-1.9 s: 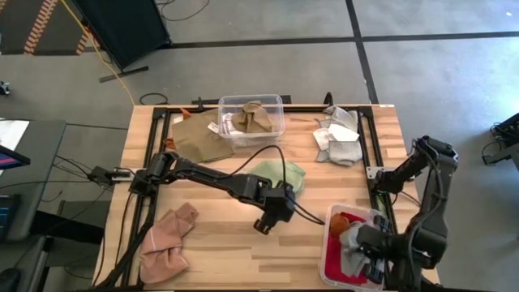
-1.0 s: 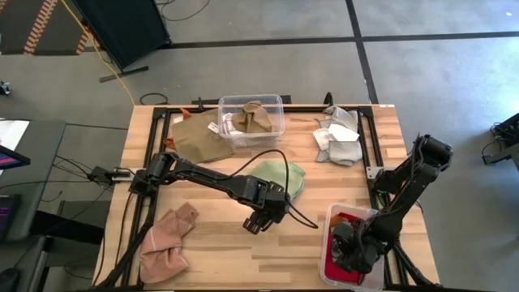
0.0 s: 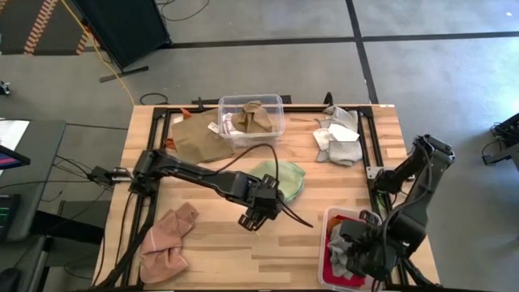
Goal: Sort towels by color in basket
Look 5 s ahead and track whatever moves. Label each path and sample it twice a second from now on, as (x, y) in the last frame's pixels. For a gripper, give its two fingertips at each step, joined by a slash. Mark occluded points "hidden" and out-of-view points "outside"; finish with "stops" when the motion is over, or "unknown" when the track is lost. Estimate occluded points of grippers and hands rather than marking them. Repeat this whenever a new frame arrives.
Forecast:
pink towel: (165, 245) (165, 245) (165, 245) (165, 245) (165, 245) (165, 245) (174, 239) (188, 228) (203, 216) (218, 200) (233, 184)
robot's left gripper: (271, 201)/(265, 212) (254, 190)/(248, 202) (228, 196)/(222, 209) (204, 213)/(198, 226) (182, 223)/(180, 236) (166, 240)/(164, 256) (167, 227)/(167, 245) (181, 227)/(181, 233) (196, 221)/(196, 223) (211, 213)/(210, 215) (227, 191)/(226, 193)
robot's right gripper: (344, 254)/(348, 241) (335, 244)/(337, 229) (315, 234)/(314, 217) (295, 219)/(294, 203) (275, 212)/(273, 197) (268, 210)/(266, 195) (268, 210)/(267, 196) (269, 212)/(268, 198) (282, 233)/(280, 218) (294, 249)/(291, 234) (299, 247)/(297, 232)

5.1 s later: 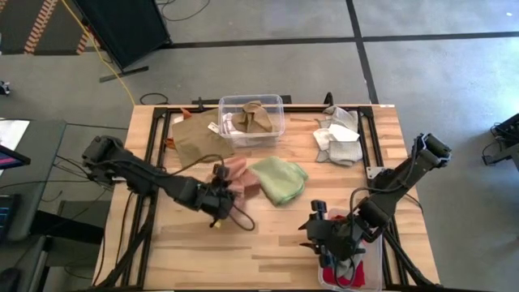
pink towel: (236, 181) (241, 153) (246, 125) (251, 109) stops
robot's left gripper: (230, 185)/(230, 187) (236, 147)/(236, 149) (238, 113)/(239, 115) (243, 108)/(243, 110) (248, 107)/(248, 109) (250, 111)/(250, 114) (247, 101)/(248, 113) (242, 97)/(243, 110) (229, 128)/(229, 142) (224, 162)/(224, 175) (225, 179)/(225, 191)
robot's right gripper: (300, 244)/(298, 229) (299, 239)/(299, 224) (293, 235)/(293, 221) (289, 230)/(289, 216) (285, 223)/(286, 209) (284, 223)/(285, 209) (284, 223)/(285, 209) (280, 211)/(282, 198) (264, 177)/(267, 163) (253, 143)/(258, 131) (241, 113)/(246, 104)

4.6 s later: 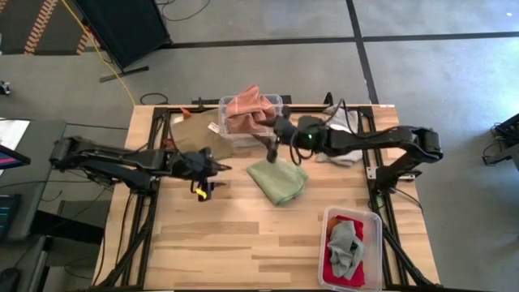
robot's left gripper: (225, 168)/(225, 181) (225, 180)/(225, 192) (224, 183)/(223, 195) (226, 182)/(225, 194) (225, 183)/(225, 195) (225, 183)/(225, 195) (226, 182)/(226, 195) (227, 183)/(227, 196) (230, 189)/(230, 201) stops
robot's right gripper: (252, 136)/(256, 124) (238, 108)/(243, 99) (236, 108)/(242, 102) (247, 119)/(253, 114) (244, 115)/(250, 109) (254, 133)/(258, 123) (266, 198)/(267, 186) (271, 200)/(274, 189) (269, 198)/(273, 188) (274, 196)/(278, 188) (276, 194)/(278, 189)

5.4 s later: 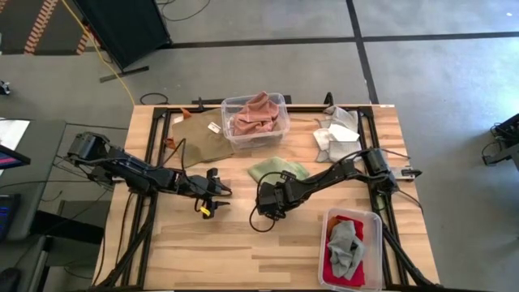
light green towel: (279, 178) (279, 178) (279, 178) (278, 179) (274, 175) (262, 148) (252, 124) (247, 112) (249, 118) stops
robot's left gripper: (231, 191)/(230, 203) (231, 191)/(230, 203) (231, 191)/(231, 203) (231, 191)/(231, 203) (231, 191)/(231, 203) (232, 190)/(231, 203) (232, 191)/(231, 203) (232, 189)/(231, 201) (230, 190)/(230, 201) (227, 183)/(227, 196) (205, 149)/(210, 161)
robot's right gripper: (276, 194)/(278, 189) (276, 194)/(278, 189) (276, 194)/(278, 190) (277, 193)/(277, 192) (275, 191)/(275, 190) (277, 167)/(277, 166) (274, 112)/(275, 111) (261, 102)/(261, 101) (259, 114)/(259, 113) (257, 114)/(260, 108) (263, 125)/(266, 111)

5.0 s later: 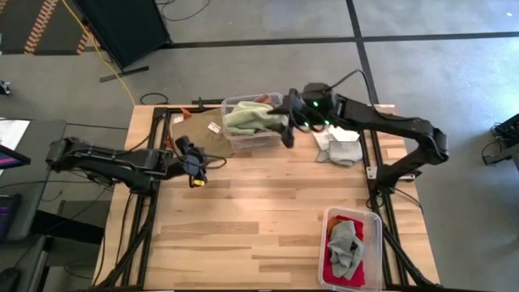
khaki brown towel: (201, 139) (201, 139) (203, 139) (207, 147) (212, 164) (222, 170) (223, 170) stops
rust orange towel: (193, 135) (193, 135) (195, 137) (200, 148) (209, 171) (226, 184) (226, 187) stops
robot's left gripper: (205, 149)/(210, 161) (207, 148)/(212, 158) (210, 152)/(215, 161) (216, 167)/(216, 168) (220, 166)/(220, 166) (218, 164)/(218, 165) (226, 172)/(226, 174) (229, 168)/(229, 176) (236, 171)/(235, 181) (243, 168)/(242, 179) (241, 169)/(240, 180)
robot's right gripper: (263, 125)/(266, 111) (287, 178)/(285, 162) (296, 207)/(293, 190) (301, 213)/(297, 196) (301, 214)/(298, 196) (300, 214)/(297, 197) (298, 217)/(295, 200) stops

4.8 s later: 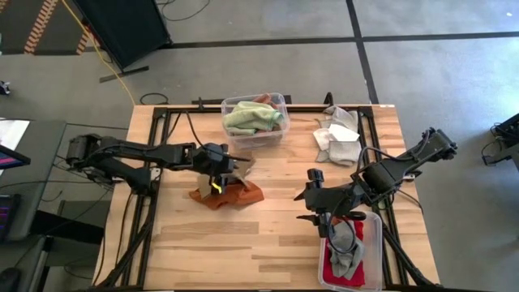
khaki brown towel: (225, 173) (224, 173) (223, 173) (232, 170) (246, 140) (251, 106) (250, 100) (251, 107) (252, 114) (253, 118) (253, 119)
robot's left gripper: (239, 170)/(238, 181) (244, 172)/(243, 183) (248, 173)/(247, 179) (244, 168)/(244, 168) (258, 127)/(258, 127) (257, 79)/(257, 79) (268, 82)/(268, 82) (268, 90)/(268, 90) (261, 102)/(261, 102) (260, 123)/(260, 123) (260, 129)/(260, 129)
robot's right gripper: (297, 218)/(294, 200) (296, 218)/(293, 201) (296, 220)/(294, 203) (297, 222)/(294, 205) (299, 224)/(297, 207) stops

